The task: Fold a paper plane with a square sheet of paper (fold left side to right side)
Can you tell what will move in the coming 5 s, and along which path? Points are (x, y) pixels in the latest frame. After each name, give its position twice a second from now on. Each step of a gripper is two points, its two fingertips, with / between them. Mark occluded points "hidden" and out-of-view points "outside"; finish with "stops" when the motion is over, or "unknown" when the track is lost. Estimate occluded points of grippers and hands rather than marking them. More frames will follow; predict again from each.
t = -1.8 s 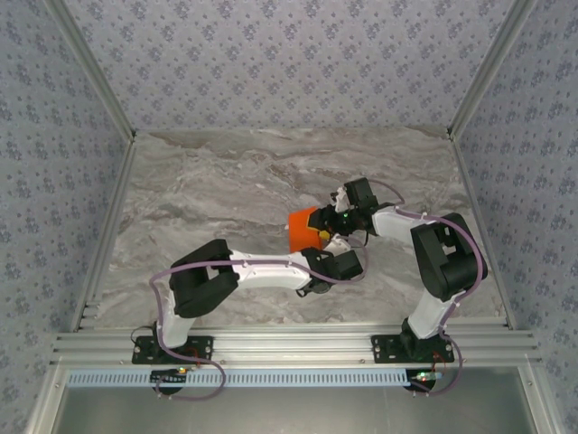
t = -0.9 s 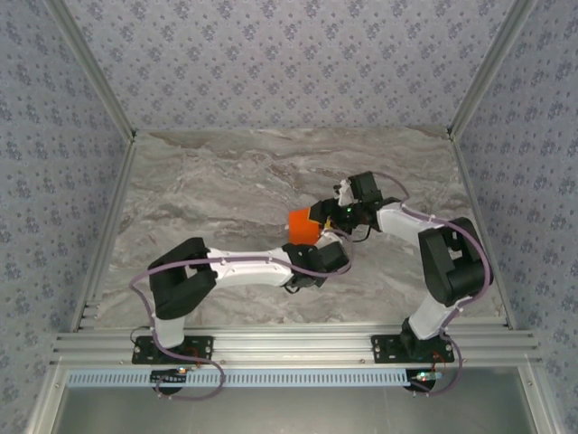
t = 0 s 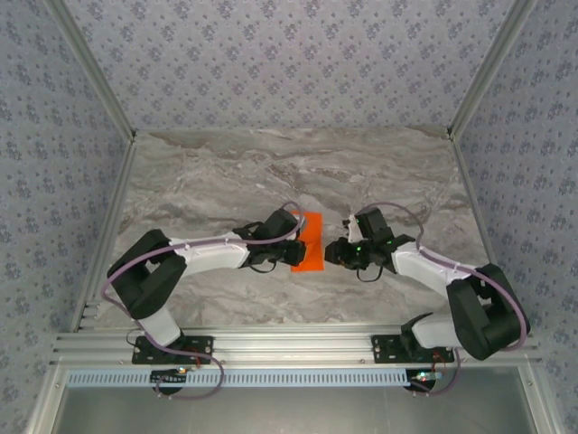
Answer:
robot's right gripper: (324, 258)/(330, 260) (319, 267)/(323, 268) (318, 267)/(322, 268) (318, 267)/(322, 268) (318, 267)/(322, 268) (318, 268)/(322, 268) (318, 268)/(322, 268) (318, 268)/(322, 268) (318, 267)/(322, 268) (318, 249)/(322, 250) (307, 240)/(309, 241)

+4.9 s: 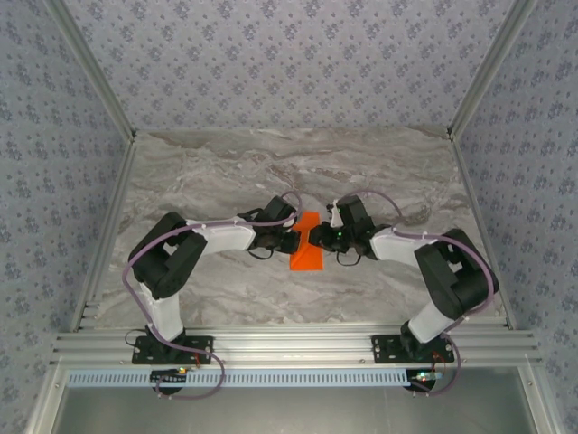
robot's left gripper: (295, 245)/(295, 245) (294, 244)/(294, 244) (294, 244)/(294, 244) (294, 244)/(294, 244) (290, 243)/(293, 243) (288, 247)/(293, 248) (300, 263)/(305, 264) (298, 264)/(303, 264) (298, 265)/(303, 265) (296, 267)/(300, 267) (292, 266)/(296, 266)

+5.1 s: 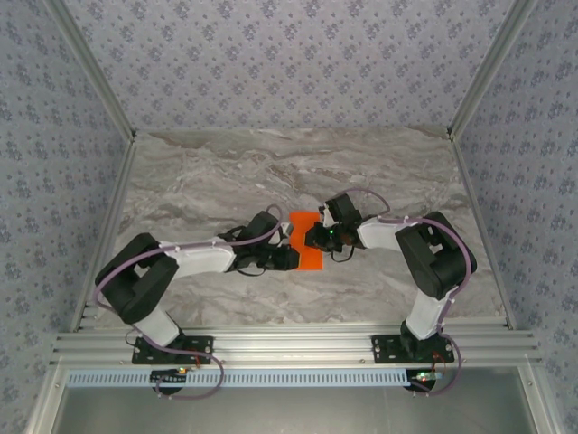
robot's right gripper: (305, 244)/(308, 245) (306, 243)/(308, 244) (303, 252)/(305, 253) (299, 256)/(300, 257) (298, 256)/(300, 256) (299, 256)/(301, 256) (301, 253)/(303, 253) (305, 249)/(308, 249) (314, 241)/(316, 241) (326, 230)/(328, 231) (312, 233)/(314, 234)

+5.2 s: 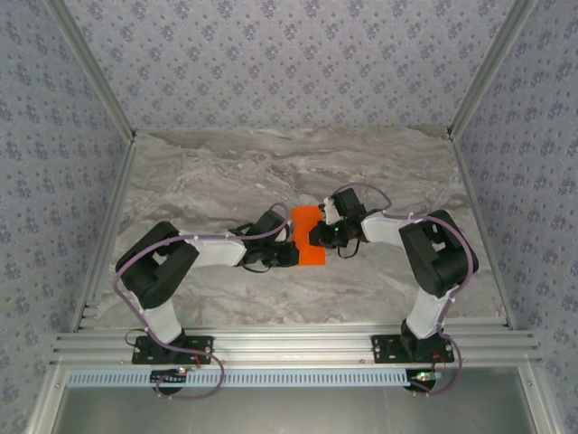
orange paper sheet: (309, 236) (309, 236) (309, 236) (309, 236) (308, 237) (308, 237) (307, 237) (306, 233) (304, 221) (302, 209) (307, 206)
robot's left gripper: (295, 260)/(297, 260) (300, 259)/(302, 259) (306, 256)/(308, 256) (300, 262)/(301, 262) (282, 267)/(287, 266) (287, 245)/(299, 243) (295, 242)/(297, 242) (292, 242)/(293, 242) (274, 228)/(275, 228) (284, 218)/(285, 218) (293, 215)/(294, 215)
robot's right gripper: (309, 242)/(311, 242) (310, 243)/(312, 244) (310, 243)/(312, 244) (310, 244)/(312, 244) (307, 238)/(316, 239) (323, 239)/(342, 241) (320, 246)/(340, 249) (309, 243)/(326, 250) (317, 232)/(335, 238) (310, 218)/(318, 221) (310, 211)/(311, 212)

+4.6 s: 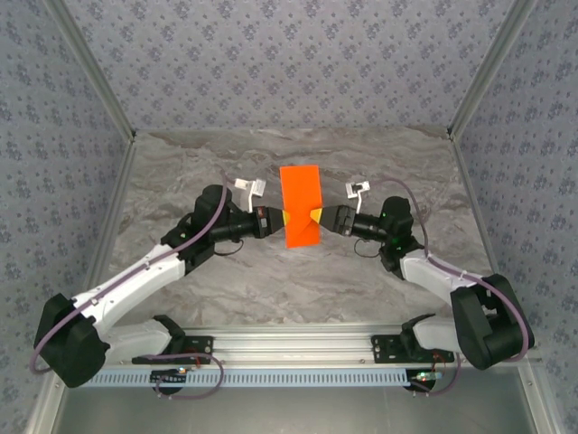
orange paper sheet: (302, 206) (309, 205) (316, 204) (310, 220) (306, 235) (307, 245) (305, 246) (303, 247) stops
robot's left gripper: (288, 217)/(288, 217) (294, 214)/(294, 214) (266, 221)/(279, 219) (208, 230)/(230, 226) (192, 237)/(216, 231) (208, 242)/(233, 237) (253, 247)/(271, 240) (262, 248)/(280, 240) (261, 249)/(279, 241) (262, 249)/(280, 242) (270, 253)/(285, 245)
robot's right gripper: (311, 213)/(316, 216) (311, 211)/(311, 212) (318, 213)/(319, 213) (310, 226)/(312, 225) (310, 237)/(312, 235) (291, 260)/(307, 248) (313, 245)/(339, 242) (307, 257)/(333, 256) (295, 263)/(321, 261) (296, 261)/(320, 262) (301, 234)/(311, 236)

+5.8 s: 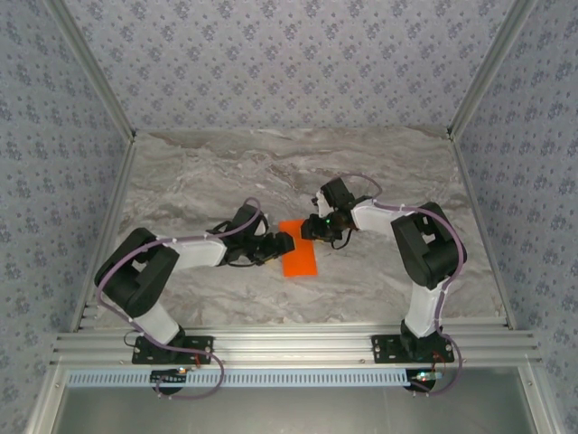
robot's left gripper: (278, 256)/(293, 248) (285, 255)/(295, 250) (286, 251)/(290, 249) (286, 251)/(286, 251) (287, 252)/(287, 252) (287, 252)/(287, 252) (276, 252)/(282, 247) (268, 229)/(275, 225) (293, 226)/(299, 224) (294, 233)/(299, 231) (294, 233)/(298, 231)
robot's right gripper: (302, 237)/(311, 238) (302, 237)/(311, 238) (302, 237)/(312, 238) (308, 236)/(328, 233) (298, 289)/(318, 264) (286, 278)/(300, 259) (291, 273)/(291, 272) (293, 271)/(293, 271) (295, 268)/(296, 268) (300, 260)/(300, 260) (306, 257)/(306, 257)

